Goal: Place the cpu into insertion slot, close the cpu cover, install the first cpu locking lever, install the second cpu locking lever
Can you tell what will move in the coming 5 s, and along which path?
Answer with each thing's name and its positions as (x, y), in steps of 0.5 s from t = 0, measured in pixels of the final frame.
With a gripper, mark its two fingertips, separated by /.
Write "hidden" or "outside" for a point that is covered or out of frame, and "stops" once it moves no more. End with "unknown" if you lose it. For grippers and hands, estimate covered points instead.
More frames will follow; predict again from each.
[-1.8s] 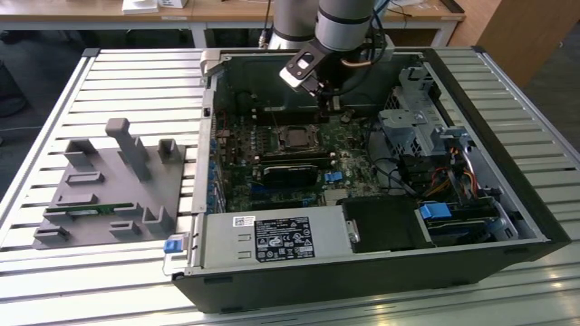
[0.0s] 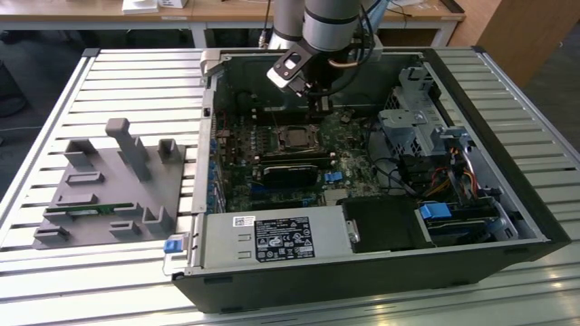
metal cpu locking lever: (315, 138) (313, 138) (311, 138) (309, 139) (308, 140) (306, 141) (304, 142) (303, 144) (302, 145) stops
gripper: (311, 128)/(311, 128) (307, 129)/(307, 128) (304, 130)/(304, 130) (301, 132)/(301, 131) (300, 134)/(300, 134) (298, 135)/(297, 135) (294, 137)/(294, 136) (292, 138)/(292, 138) (291, 139)/(290, 138) stops

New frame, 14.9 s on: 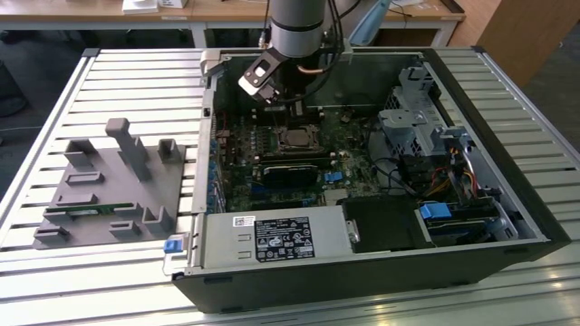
gripper: (292, 132)/(292, 131) (293, 129)/(292, 129) (293, 125)/(293, 125) stops

